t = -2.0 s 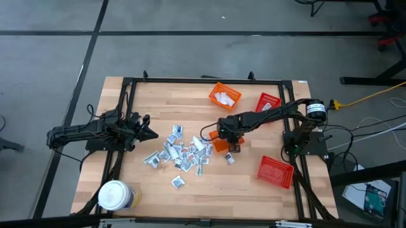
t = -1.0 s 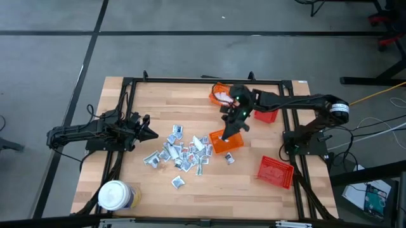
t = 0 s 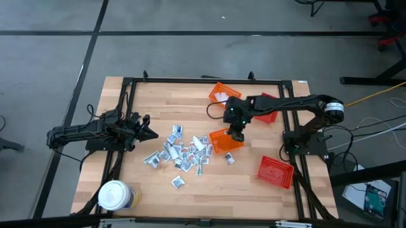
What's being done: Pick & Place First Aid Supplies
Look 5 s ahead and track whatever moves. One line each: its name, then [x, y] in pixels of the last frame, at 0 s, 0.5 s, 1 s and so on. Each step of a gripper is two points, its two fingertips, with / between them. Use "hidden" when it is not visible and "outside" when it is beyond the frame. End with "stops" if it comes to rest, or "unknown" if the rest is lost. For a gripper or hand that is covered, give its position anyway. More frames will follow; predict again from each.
orange plastic basket: [226, 140] [226, 141] [228, 137] [231, 130] stops
small white sachet: [228, 133] [225, 144] [226, 142] [230, 136] [231, 133] stops
robot's right gripper: [227, 133]/[227, 133] [227, 139]/[227, 135] [234, 136]/[234, 131] [233, 119]/[235, 113] [225, 131]/[227, 125] [225, 151]/[227, 145] [226, 164]/[230, 158] [226, 163]/[228, 157] [228, 166]/[228, 166] [244, 168]/[244, 168] [271, 167]/[271, 167]

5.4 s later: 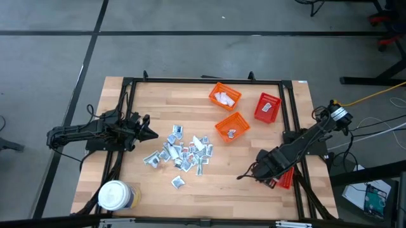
wrapped adhesive bandage: [199, 167] [199, 167] [199, 167] [199, 167] [199, 167] [199, 167] [197, 166] [196, 157] [201, 139] [205, 121] [211, 108]
robot's right gripper: [275, 172]/[277, 169] [247, 190]/[248, 183] [221, 189]/[220, 182] [207, 166]/[202, 161] [202, 161]/[196, 158] [201, 161]/[196, 159] [200, 160]/[197, 159] [198, 158]/[198, 158] [198, 156]/[198, 156] [198, 137]/[198, 137] [212, 101]/[212, 101]

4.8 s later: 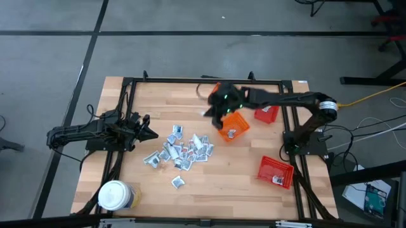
wrapped adhesive bandage: [207, 111] [217, 104] [226, 96] [226, 98] stops
robot's right gripper: [204, 113]/[204, 113] [222, 94]/[222, 94] [228, 95]/[228, 95] [227, 99]/[228, 97] [226, 112]/[227, 107] [222, 132]/[221, 126] [214, 150]/[211, 143] [205, 152]/[201, 146] [200, 153]/[197, 147] [199, 146]/[197, 140] [199, 145]/[196, 139]

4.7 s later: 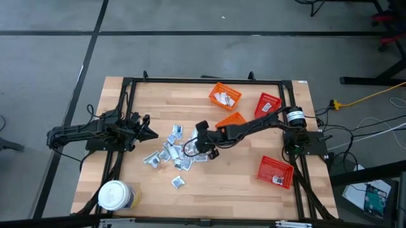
wrapped adhesive bandage: [195, 136] [195, 137] [195, 137] [195, 137] [195, 137] [195, 137] hidden hidden hidden hidden [221, 94]
robot's right gripper: [199, 143]/[197, 138] [197, 145]/[195, 139] [196, 145]/[194, 140] [199, 148]/[197, 145] [199, 148]/[199, 148] [194, 143]/[194, 143] [189, 134]/[189, 134] [200, 108]/[200, 108] [214, 94]/[214, 94] [220, 90]/[220, 90] [220, 90]/[220, 90]

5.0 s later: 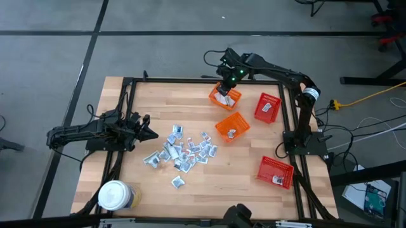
robot's right gripper: [220, 90]/[220, 90] [224, 92]/[224, 92] [223, 98]/[223, 98] [221, 97]/[222, 96] [213, 96]/[215, 94] [199, 109]/[200, 105] [198, 133]/[197, 128] [196, 152]/[194, 147] [194, 157]/[192, 152] [191, 159]/[189, 154] [184, 156]/[182, 151]

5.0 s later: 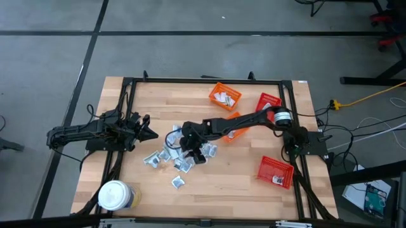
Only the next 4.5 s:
wrapped adhesive bandage: [191, 161] [191, 161] [191, 161] [190, 162] [190, 162] [188, 161] [194, 155] [199, 149] [207, 132] [229, 114]
robot's right gripper: [184, 156]/[182, 151] [185, 151]/[183, 146] [186, 152]/[185, 147] [188, 157]/[187, 153] [189, 156]/[189, 155] [189, 158]/[189, 158] [188, 155]/[188, 155] [198, 146]/[198, 146] [208, 125]/[208, 125] [231, 110]/[231, 110]

